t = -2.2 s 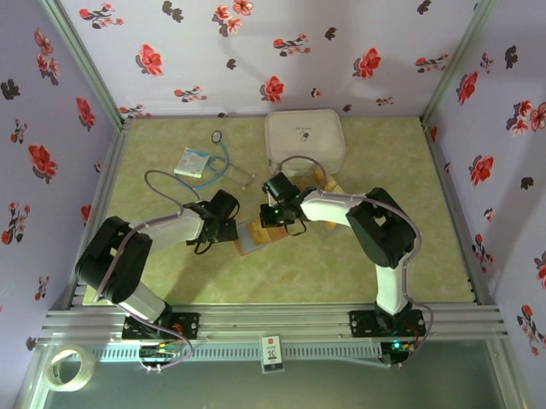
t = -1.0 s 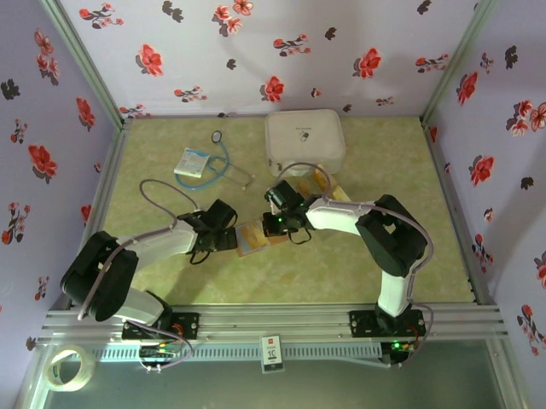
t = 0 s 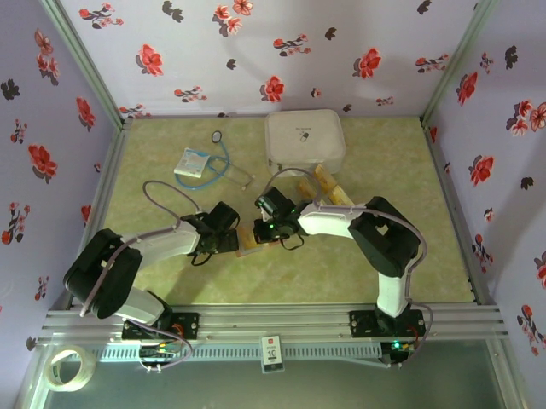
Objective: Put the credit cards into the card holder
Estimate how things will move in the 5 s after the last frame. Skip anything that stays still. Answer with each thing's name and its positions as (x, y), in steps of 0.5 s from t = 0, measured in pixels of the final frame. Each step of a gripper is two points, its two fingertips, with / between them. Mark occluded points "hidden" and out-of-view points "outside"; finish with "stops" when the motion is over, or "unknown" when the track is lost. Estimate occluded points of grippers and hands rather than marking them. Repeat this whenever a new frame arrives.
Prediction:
brown leather card holder: (259, 236) (259, 236) (258, 236) (257, 237) (257, 237) (256, 236) (253, 237) (250, 239) (246, 240) (247, 239) (250, 237)
gold credit card: (249, 237) (246, 238) (246, 239) (245, 239) (244, 239) (243, 239) (241, 241) (238, 243) stops
robot's left gripper: (200, 246)/(229, 242) (198, 246)/(228, 241) (192, 245)/(222, 240) (195, 243)/(224, 240) (195, 243)/(225, 239) (191, 232)/(222, 226) (205, 236)/(233, 229) (215, 238)/(242, 230) (217, 238)/(244, 230) (219, 237)/(245, 229) (226, 225)/(251, 218)
robot's right gripper: (257, 237)/(257, 237) (254, 237)/(254, 237) (260, 229)/(260, 229) (260, 233)/(260, 233) (252, 235)/(252, 235) (264, 207)/(277, 207) (282, 217)/(290, 216) (287, 227)/(287, 227) (283, 228)/(283, 228) stops

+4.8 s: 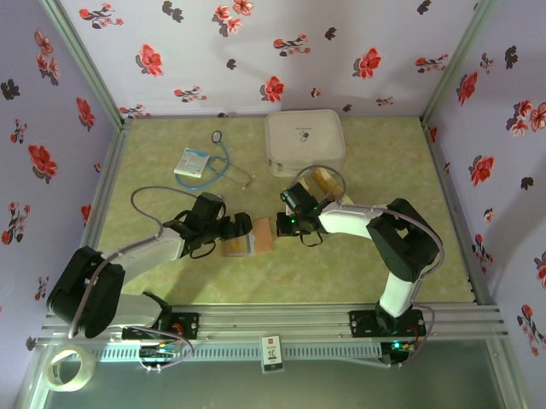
robot's left gripper: (222, 231)/(248, 223) (240, 221)/(264, 214) (251, 225)/(275, 218) (248, 226)/(273, 220) (223, 204)/(249, 194) (193, 211)/(220, 198) (194, 216)/(222, 207) (210, 225)/(238, 222) stops
robot's right gripper: (280, 229)/(280, 229) (276, 226)/(278, 226) (285, 215)/(294, 216) (289, 221)/(296, 222) (255, 230)/(260, 229) (242, 239)/(242, 239) (255, 243)/(255, 243) (254, 242)/(254, 242) (254, 241)/(255, 241) (262, 217)/(290, 209) (268, 219)/(282, 215)

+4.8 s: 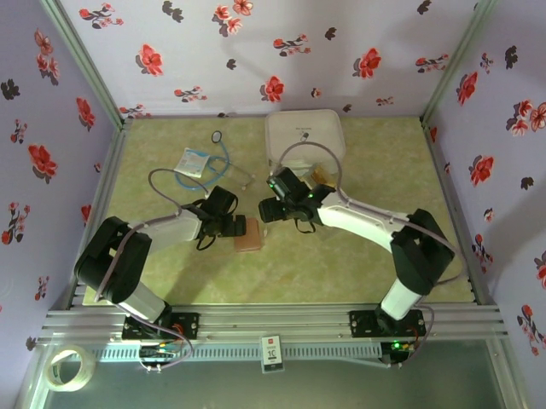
robot's right gripper: (266, 211)/(288, 206) (270, 225)/(280, 222) (267, 223)/(277, 221) (265, 223)/(274, 221) (266, 225)/(271, 224) (266, 226)/(266, 226) (253, 225)/(253, 225) (251, 228)/(251, 228) stops

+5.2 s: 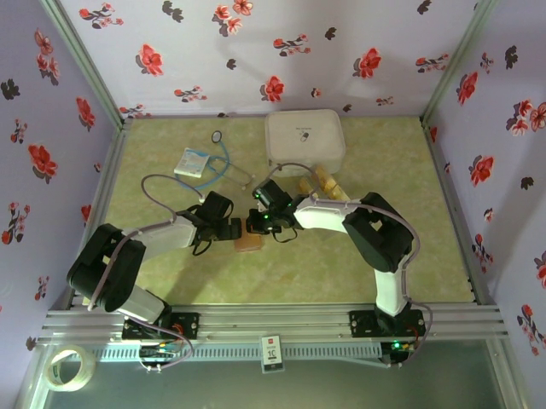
brown leather card holder: (247, 235) (247, 235) (247, 235) (247, 235) (247, 235) (247, 235) (247, 235) (245, 236) (245, 236) (245, 236) (258, 239)
robot's left gripper: (205, 230)/(234, 228) (205, 230)/(234, 228) (205, 230)/(234, 228) (205, 230)/(234, 228) (205, 230)/(234, 228) (205, 230)/(234, 228) (205, 230)/(234, 228) (205, 230)/(234, 228) (205, 230)/(234, 228) (202, 232)/(231, 229) (201, 217)/(230, 213)
robot's right gripper: (249, 229)/(249, 229) (248, 231)/(248, 231) (248, 233)/(248, 233) (251, 226)/(251, 226) (250, 228)/(250, 228) (249, 227)/(249, 227) (249, 229)/(249, 229) (249, 231)/(249, 231) (249, 233)/(249, 233) (243, 233)/(248, 232) (253, 231)/(269, 227)

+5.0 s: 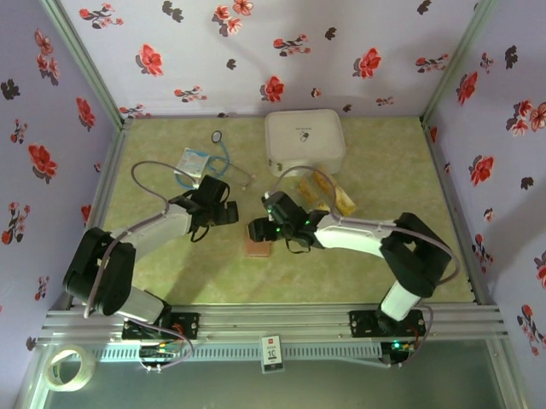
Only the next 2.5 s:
robot's left gripper: (201, 216)/(230, 212) (178, 183)/(210, 177) (133, 188)/(166, 180) (126, 200)/(158, 193) (150, 197)/(179, 194) (151, 191)/(180, 189)
robot's right gripper: (254, 230)/(271, 226) (308, 182)/(339, 184) (402, 165)/(432, 182) (396, 190)/(424, 203) (380, 188)/(408, 198) (377, 190)/(406, 199)

